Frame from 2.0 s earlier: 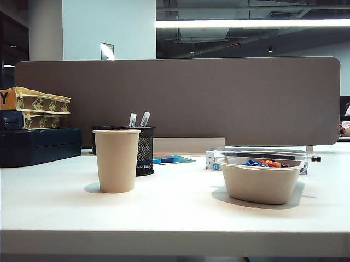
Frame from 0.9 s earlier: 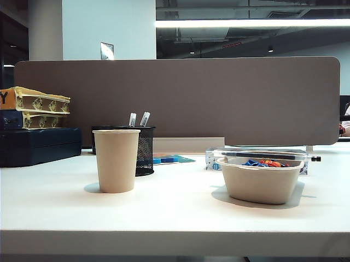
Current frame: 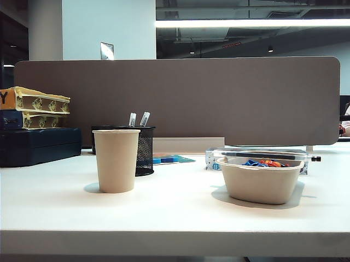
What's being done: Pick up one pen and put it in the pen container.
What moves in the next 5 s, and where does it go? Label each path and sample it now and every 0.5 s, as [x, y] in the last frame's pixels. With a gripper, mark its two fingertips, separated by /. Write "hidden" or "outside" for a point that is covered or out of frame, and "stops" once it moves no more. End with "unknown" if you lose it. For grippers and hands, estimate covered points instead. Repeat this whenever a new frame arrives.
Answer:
robot's left gripper: outside outside [19, 1]/[22, 0] [38, 33]/[41, 32] [76, 64]/[79, 62] [87, 70]/[90, 68] [93, 69]/[96, 67] [99, 78]/[102, 75] [107, 71]/[110, 68] [109, 81]/[112, 77] [111, 80]/[114, 77]
robot's right gripper: outside outside outside [325, 35]/[334, 38] [298, 62]/[305, 66] [279, 79]/[286, 86] [253, 86]/[260, 93] [260, 98]/[268, 104] [279, 124]/[289, 127] [272, 150]/[281, 149] [262, 138]/[272, 136]

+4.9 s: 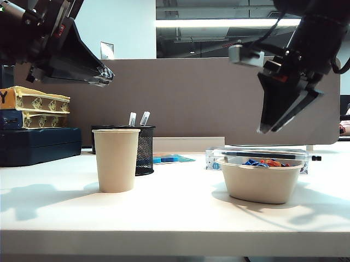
black pen with clear cap: [266, 156] [266, 156] [266, 156] [266, 156] [269, 156] [270, 156] [271, 156] [258, 136] [238, 103] [213, 55] [199, 29]
robot's left gripper: [110, 80]/[113, 77] [115, 68]/[118, 65] [116, 66]/[119, 63] [117, 66]/[119, 62] [117, 66]/[119, 63] [117, 66]/[119, 62] [117, 66]/[119, 62] [117, 62]/[120, 58] [126, 32]/[128, 26] outside [133, 4]/outside
robot's right gripper: [263, 132]/[271, 131] [258, 139]/[269, 138] [258, 150]/[268, 149] [259, 159]/[268, 158] [260, 161]/[264, 161] [262, 161]/[265, 161] [262, 161]/[264, 160] [251, 141]/[253, 142] [227, 107]/[228, 108] [203, 52]/[203, 53] [190, 24]/[190, 25]

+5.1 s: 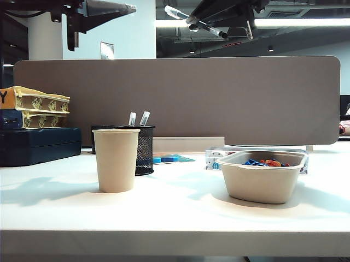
black pen with clear cap: [196, 22] [191, 17] [180, 16] [166, 17] [154, 19] [151, 28] [144, 52] [134, 64] [130, 90] [127, 111] [127, 126]
robot's left gripper: [136, 8]/outside [146, 14]/[147, 5] [146, 19]/[150, 4] [148, 16]/[151, 3] [150, 10]/[151, 6] [150, 12]/[150, 9] [144, 31]/[145, 29] [136, 42]/[138, 42] [133, 64]/[135, 64] [134, 90]/[135, 90] [135, 111]/[136, 111]
robot's right gripper: [189, 22]/[190, 23] [185, 16]/[186, 18] [169, 9]/[170, 11] [156, 14]/[157, 16] [150, 16]/[151, 18] [154, 15]/[160, 30] [186, 31]/[192, 43] [190, 36]/[197, 48] [196, 50]/[203, 61] [196, 51]/[203, 61] [197, 53]/[204, 63]

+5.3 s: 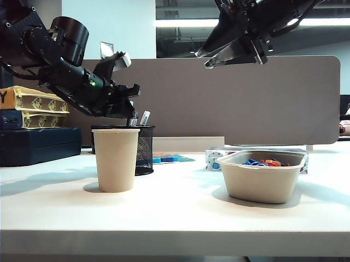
robot's left gripper: [134, 116]/[136, 116] [130, 120]/[135, 120] [129, 110]/[134, 110] [119, 59]/[124, 58] [105, 49]/[110, 48] [88, 30]/[93, 29] [64, 21]/[69, 20] [57, 5]/[63, 4] [48, 1]/[54, 0] [16, 13]/[22, 12] outside
robot's right gripper: [199, 54]/[206, 63] [200, 54]/[206, 64] [216, 61]/[224, 69] [238, 60]/[245, 68] [245, 15]/[251, 23] outside outside outside outside outside outside

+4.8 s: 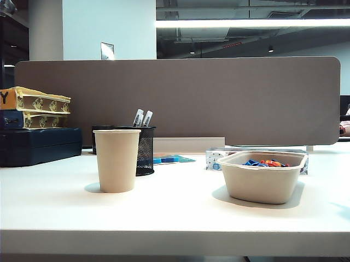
robot's left gripper: [5, 10]/[12, 8] outside outside outside outside outside outside outside outside outside outside

